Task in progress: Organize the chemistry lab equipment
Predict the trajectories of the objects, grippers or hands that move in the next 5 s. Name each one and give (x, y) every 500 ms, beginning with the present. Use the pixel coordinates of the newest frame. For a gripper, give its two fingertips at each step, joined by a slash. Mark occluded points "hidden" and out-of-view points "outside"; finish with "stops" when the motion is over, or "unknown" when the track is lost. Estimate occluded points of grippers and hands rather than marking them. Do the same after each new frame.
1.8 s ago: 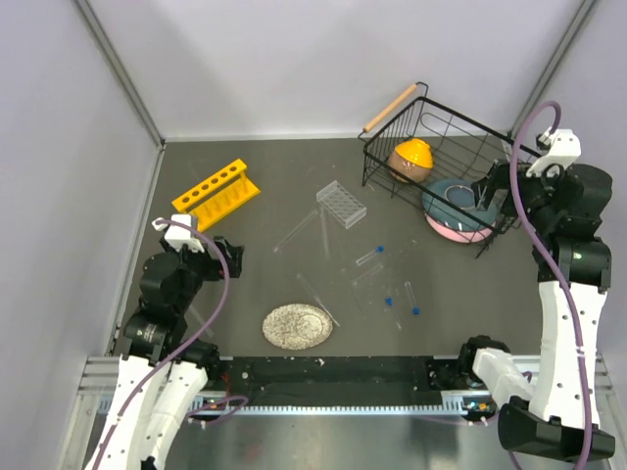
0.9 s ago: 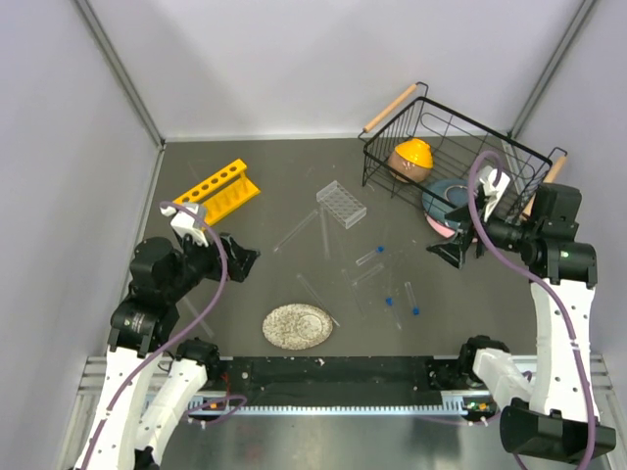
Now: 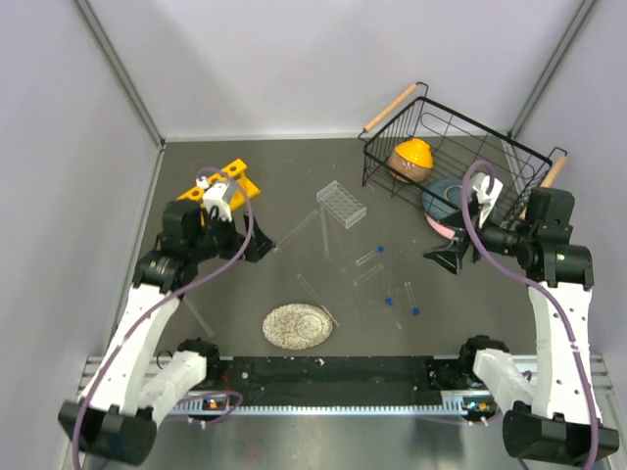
blue-capped test tube: hidden hidden hidden hidden hidden (212, 246) (223, 252) (265, 248) (281, 239) (290, 235) (293, 236)
robot's left gripper: (246, 239)/(274, 243) (295, 237)/(317, 244) (281, 249)/(305, 251) (195, 262)/(214, 240) (197, 256)/(207, 239) (206, 246)/(206, 245) (221, 252)/(221, 252) (262, 242)/(262, 242) (281, 231)/(281, 231) (288, 231)/(288, 230) (290, 231)/(290, 231)
robot's right gripper: (423, 251)/(440, 221) (403, 265)/(413, 236) (397, 270)/(409, 243) (394, 266)/(406, 241) (394, 266)/(407, 241) (394, 267)/(406, 242) (396, 274)/(402, 243) (377, 290)/(363, 253) (334, 272)/(329, 244) (319, 265)/(320, 247) (315, 259)/(321, 245)

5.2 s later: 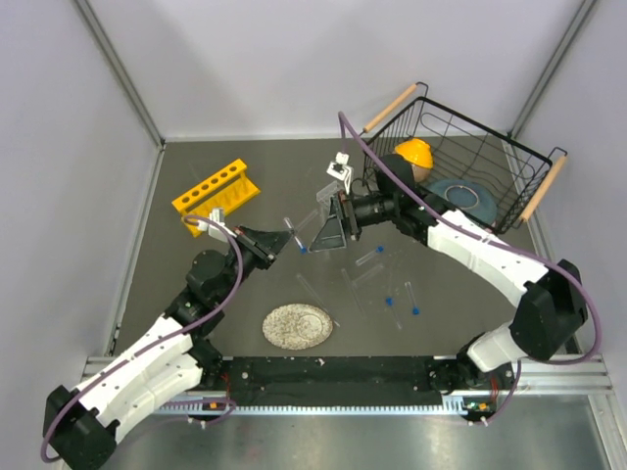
blue-capped test tube: (295, 236) (306, 236) (317, 248) (347, 266) (356, 283) (357, 285) (358, 288) (359, 290) (359, 295) (354, 290) (349, 274)
robot's left gripper: (293, 231)/(293, 231) (306, 231)/(306, 231) (285, 238)/(302, 236) (294, 248)/(310, 287) (333, 265)/(335, 307) (340, 263)/(339, 295) (344, 279)/(342, 291) (344, 284)/(342, 291) (343, 292)/(342, 295) (342, 296)/(343, 299) (337, 279)/(338, 280)
robot's right gripper: (308, 249)/(315, 242) (304, 247)/(305, 246) (316, 256)/(316, 256) (355, 277)/(355, 277) (358, 291)/(358, 291) (357, 296)/(357, 296) (356, 298)/(355, 298) (357, 300)/(356, 300) (360, 308)/(356, 300) (376, 270)/(372, 239) (376, 283)/(365, 246)

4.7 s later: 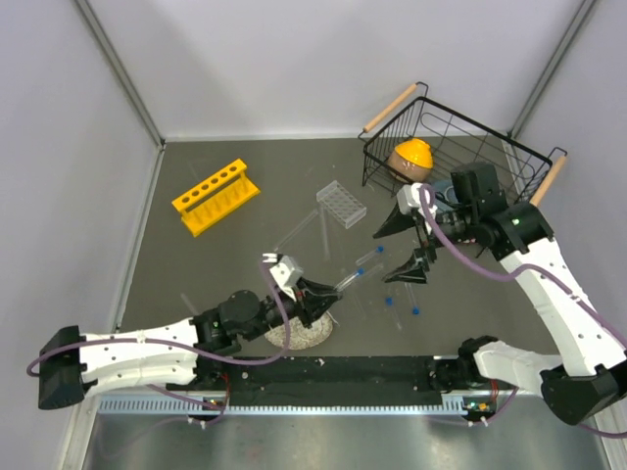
blue-capped test tube: (349, 280) (348, 269) (348, 258) (349, 242) (346, 209) (334, 193) (325, 191) stops
robot's left gripper: (340, 291)/(341, 293) (338, 272)/(339, 273) (346, 272)/(347, 273) (346, 271)/(349, 275) (280, 262)/(301, 268) (258, 287)/(286, 290) (255, 287)/(284, 289) (253, 288)/(282, 291) (253, 288)/(282, 291) (257, 289)/(285, 292) (262, 290)/(289, 292)
robot's right gripper: (381, 277)/(374, 237) (364, 272)/(357, 244) (351, 255)/(347, 243) (346, 251)/(346, 249) (347, 190)/(348, 188) (322, 184)/(323, 182) (318, 185)/(319, 183) (318, 186)/(320, 184) (317, 192)/(320, 189) (314, 198)/(324, 184) (320, 191)/(335, 164)

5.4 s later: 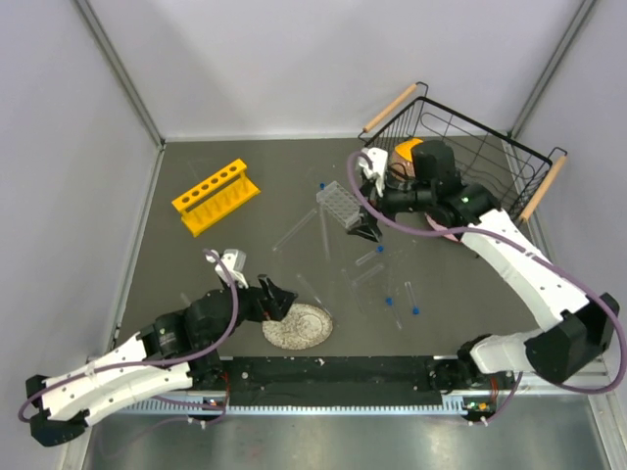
blue-capped test tube: (369, 256) (369, 256) (369, 256) (369, 256) (369, 256) (369, 256) (369, 255) hidden hidden (355, 264) (350, 271)
robot's left gripper: (269, 291)/(296, 293) (301, 292)/(329, 300) (332, 266)/(359, 277) (351, 251)/(365, 258) (360, 252)/(369, 258) (361, 257)/(368, 262) (356, 258)/(362, 262) (359, 258)/(360, 259) (358, 253)/(359, 254) (349, 277)/(351, 278) (343, 281)/(345, 282)
robot's right gripper: (346, 229)/(356, 195) (377, 268)/(385, 239) (392, 267)/(401, 238) (395, 266)/(405, 236) (396, 268)/(405, 237) (397, 269)/(405, 238) (397, 271)/(405, 240) (398, 270)/(406, 240) (399, 268)/(409, 239) (401, 256)/(411, 230) (361, 263)/(367, 240)

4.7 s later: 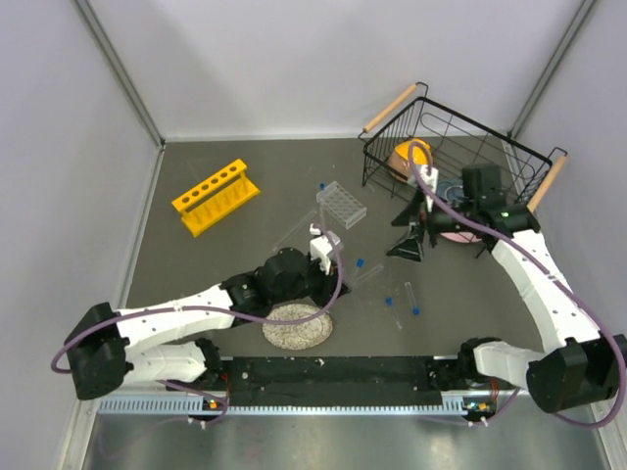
blue-capped test tube: (354, 273) (348, 270) (346, 268) (343, 258) (335, 208) (331, 190) stops
robot's left gripper: (348, 286)/(349, 287) (345, 281)/(346, 282) (344, 280)/(346, 281) (322, 271)/(345, 286) (259, 277)/(287, 279) (251, 286)/(280, 286) (251, 286)/(280, 286) (252, 287)/(280, 287) (252, 287)/(281, 287) (255, 285)/(282, 286) (270, 283)/(294, 286)
robot's right gripper: (385, 251)/(392, 224) (352, 267)/(359, 249) (344, 264)/(347, 259) (342, 252)/(343, 250) (330, 200)/(331, 198) (329, 180)/(331, 178) (326, 182)/(328, 180) (327, 187)/(330, 185) (327, 196)/(336, 188) (335, 177)/(350, 160) (381, 234)/(397, 204)

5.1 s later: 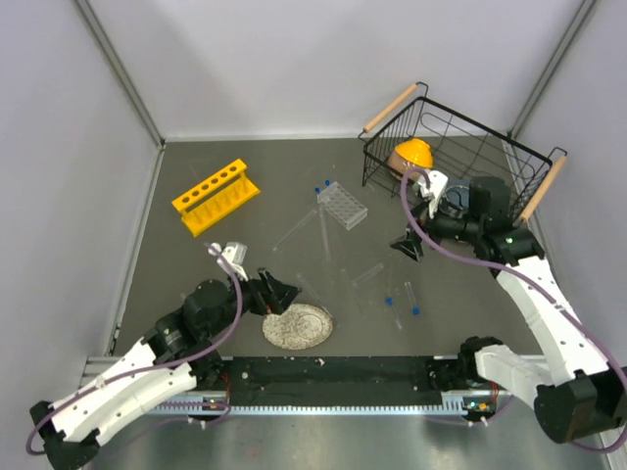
blue-capped test tube: (394, 313) (394, 313) (394, 313) (394, 313) (394, 313) (393, 313) (388, 313) hidden (344, 309) (344, 304) (342, 304)
robot's left gripper: (277, 285)/(300, 288) (334, 302)/(359, 308) (376, 309)/(403, 304) (385, 313)/(403, 310) (387, 313)/(401, 312) (387, 314)/(393, 315) (376, 313)/(379, 314) (358, 308)/(361, 309) (342, 312)/(344, 313) (343, 306)/(345, 308) (341, 303)/(343, 304)
robot's right gripper: (389, 243)/(406, 214) (399, 263)/(418, 239) (419, 241)/(449, 225) (425, 234)/(458, 220) (426, 232)/(459, 219) (426, 232)/(459, 219) (426, 232)/(459, 219) (415, 240)/(444, 223) (386, 276)/(392, 253) (348, 287)/(353, 273) (340, 296)/(343, 289)

